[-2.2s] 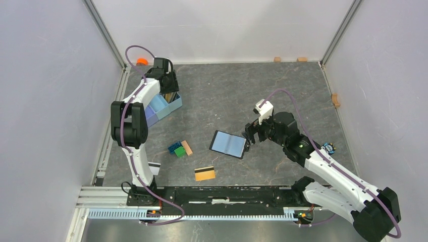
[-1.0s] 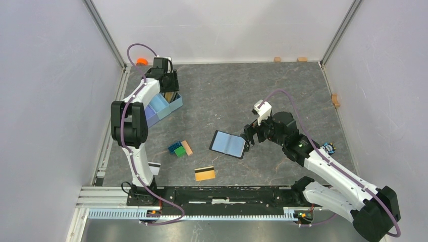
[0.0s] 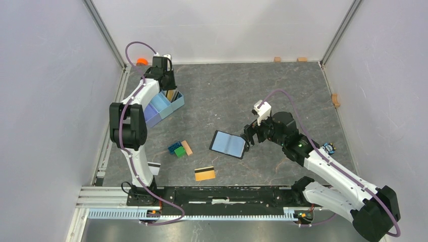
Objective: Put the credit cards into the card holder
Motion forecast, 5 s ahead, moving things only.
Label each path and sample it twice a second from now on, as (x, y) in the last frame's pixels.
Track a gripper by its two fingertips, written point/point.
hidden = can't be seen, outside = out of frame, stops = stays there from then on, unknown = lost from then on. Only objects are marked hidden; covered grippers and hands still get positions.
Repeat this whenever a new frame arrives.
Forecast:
robot's left gripper: (173, 87)/(175, 87) (170, 88)/(170, 88) (167, 88)/(167, 88) (164, 87)/(164, 87) (163, 88)/(163, 88) (164, 90)/(164, 90) (164, 91)/(164, 91) (163, 85)/(163, 85) (167, 91)/(168, 91) (168, 94)/(170, 94) (170, 98)/(174, 97)

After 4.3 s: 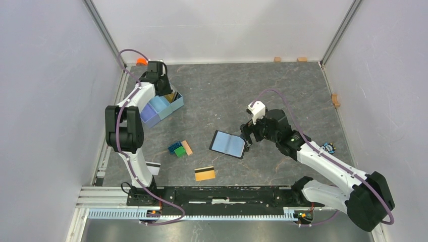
orange credit card: (169, 96) (169, 97) (169, 98) (169, 99) hidden hidden hidden hidden hidden (159, 83) (150, 87)
orange credit card: hidden hidden hidden hidden hidden hidden hidden hidden hidden (159, 83) (150, 87)
robot's left gripper: (168, 93)/(170, 92) (169, 97)/(172, 96) (169, 98)/(174, 96) (168, 99)/(172, 98) (169, 100)/(169, 100) (166, 96)/(166, 96) (160, 89)/(160, 89) (161, 91)/(161, 91) (170, 87)/(170, 87) (156, 89)/(156, 89) (150, 91)/(150, 91)
robot's right gripper: (241, 135)/(254, 123) (241, 134)/(255, 123) (242, 134)/(256, 123) (242, 134)/(256, 122) (243, 133)/(257, 122) (244, 132)/(258, 121) (244, 131)/(259, 120) (243, 131)/(258, 120) (238, 124)/(253, 114) (218, 103)/(231, 93) (188, 95)/(200, 88)

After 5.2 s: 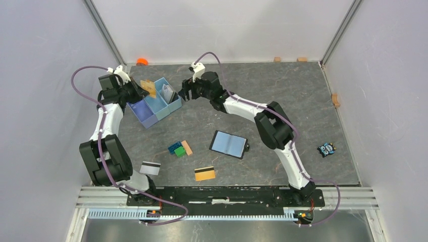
orange credit card: (148, 88) (148, 89) (148, 89) (152, 90) (164, 91) (176, 93) (184, 91) (188, 90) (190, 89) (184, 88) (183, 83)
orange credit card: (148, 88) (148, 89) (148, 89) (152, 90) (164, 91) (176, 93) (183, 92) (186, 91) (187, 90) (182, 90) (182, 84)
blue compartment tray: (155, 102) (155, 102) (155, 102) (162, 102) (167, 103) (171, 103) stops
robot's left gripper: (149, 93)/(149, 93) (148, 94)/(148, 94) (148, 93)/(148, 93) (153, 94)/(153, 94) (166, 94)/(166, 94) (175, 97)/(175, 97) (180, 95)/(180, 95) (184, 95)/(184, 95) (185, 95)/(185, 95) (178, 94)/(178, 94) (163, 95)/(166, 93)
robot's right gripper: (180, 92)/(191, 86) (178, 96)/(187, 92) (178, 94)/(183, 92) (185, 94)/(188, 93) (209, 96)/(212, 95) (209, 95)/(218, 89) (196, 96)/(201, 91) (194, 88)/(195, 87) (195, 85)/(195, 85) (190, 84)/(190, 84) (189, 81)/(189, 81)

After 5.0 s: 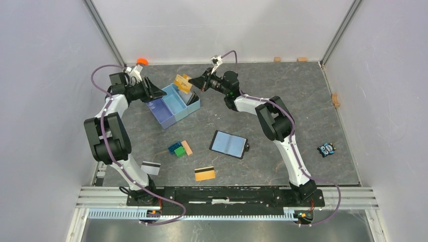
orange credit card: (183, 83) (185, 94) (185, 94) (184, 95) (186, 93) (190, 92) (200, 91) (211, 89) (221, 95) (228, 100) (231, 104)
orange credit card: (183, 84) (185, 95) (183, 95) (183, 96) (185, 94) (185, 93) (184, 92) (183, 92) (182, 94) (183, 96) (186, 96)
robot's left gripper: (163, 95)/(166, 93) (165, 94)/(171, 92) (167, 90)/(174, 89) (172, 92)/(177, 92) (177, 95)/(178, 95) (179, 96)/(179, 96) (177, 96)/(177, 96) (176, 94)/(176, 94) (181, 98)/(181, 98) (179, 99)/(179, 99) (171, 100)/(181, 97)
robot's right gripper: (189, 81)/(189, 81) (189, 92)/(189, 92) (189, 87)/(189, 87) (189, 91)/(189, 91) (189, 88)/(189, 88) (193, 86)/(193, 86) (200, 82)/(200, 82) (212, 85)/(212, 85) (225, 94)/(225, 94) (229, 96)/(229, 96) (234, 98)/(234, 98)

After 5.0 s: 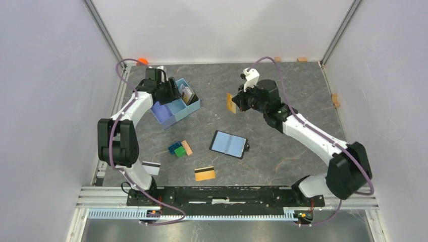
orange credit card: (231, 103) (238, 121) (237, 139) (235, 144) (233, 144) (233, 144) (232, 145) (232, 145) (230, 145) stops
robot's left gripper: (172, 100)/(181, 97) (181, 100)/(193, 100) (208, 132)/(218, 133) (210, 136)/(218, 137) (209, 139)/(216, 139) stops
robot's right gripper: (233, 98)/(233, 98) (241, 117)/(241, 117) (241, 134)/(241, 134) (239, 140)/(239, 140) (238, 139)/(238, 139) (239, 139)/(239, 139) (238, 140)/(238, 140) (238, 141)/(238, 141) (235, 141)/(235, 141) stops

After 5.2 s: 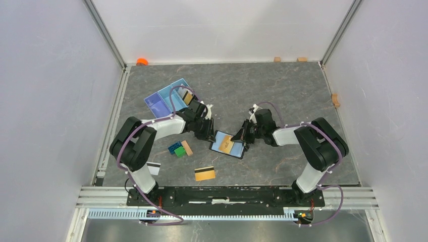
robot's right gripper: (232, 140)/(232, 140) (230, 138)/(231, 138) (234, 134)/(238, 135) (236, 138)/(240, 138) (230, 146)/(233, 147) (227, 143)/(230, 143) (220, 139)/(222, 139) (225, 132)/(230, 132) (226, 139)/(229, 139) (225, 143)/(228, 143) (223, 142)/(225, 142)

